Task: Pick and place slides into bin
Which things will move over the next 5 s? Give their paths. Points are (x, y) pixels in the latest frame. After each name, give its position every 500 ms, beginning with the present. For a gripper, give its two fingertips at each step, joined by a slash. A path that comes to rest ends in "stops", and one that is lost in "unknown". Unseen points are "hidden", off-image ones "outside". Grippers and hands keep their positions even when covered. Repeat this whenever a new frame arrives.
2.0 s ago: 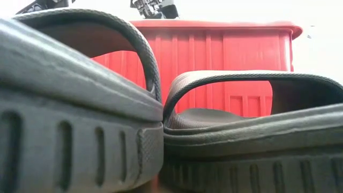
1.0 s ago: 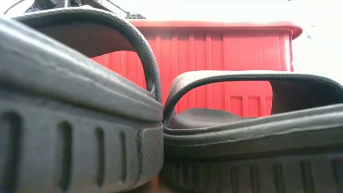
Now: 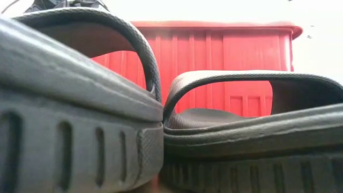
left gripper: outside outside outside outside outside (174, 0)/(171, 32) outside outside (221, 2)/(191, 32) (218, 4)/(201, 48) (219, 11)/(209, 72)

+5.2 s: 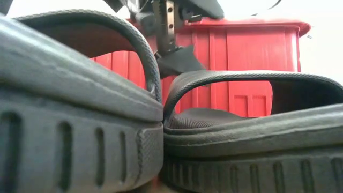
black slide sandal: (259, 135) (259, 135) (262, 89) (237, 22) (166, 25) hidden hidden hidden hidden hidden hidden
black slide sandal: (76, 108) (76, 108) (77, 111) (78, 116) stops
left gripper: (221, 15)/(209, 81) (216, 53)/(210, 105) (231, 36)/(228, 69) (221, 4)/(218, 16) (163, 1)/(161, 9) (139, 25)/(137, 32) (133, 50)/(131, 56) (125, 61)/(123, 68) outside outside outside

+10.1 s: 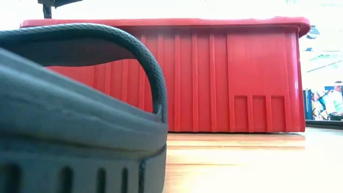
black slide sandal: (78, 117) (78, 117) (78, 117) (78, 117) (78, 117) (85, 133) hidden hidden (228, 33) hidden hidden
left gripper: (81, 0)/(78, 40) (83, 0)/(79, 40) (82, 5)/(78, 44) (82, 5)/(78, 44) (82, 5)/(78, 44) (82, 5)/(78, 44) (82, 6)/(78, 44) (82, 7)/(78, 45) (82, 9)/(78, 47) stops
right gripper: outside outside outside (114, 6)/(120, 66) (91, 0)/(108, 80) (107, 57)/(120, 102) outside outside (221, 11)/(222, 18) (222, 28)/(223, 35) (221, 50)/(222, 57)

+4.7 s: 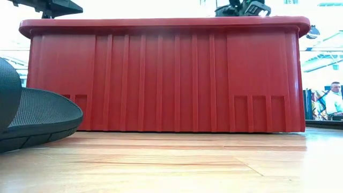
right gripper: (222, 36)/(223, 44) (220, 59)/(221, 65) outside outside (214, 40)/(217, 64) (213, 1)/(217, 35) outside outside outside outside outside

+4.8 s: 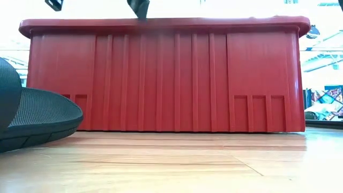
black slide sandal: (32, 112) (32, 112) (32, 112) (32, 112) (32, 112) (33, 115) (34, 106) (41, 58) (79, 16) (148, 24) (203, 29)

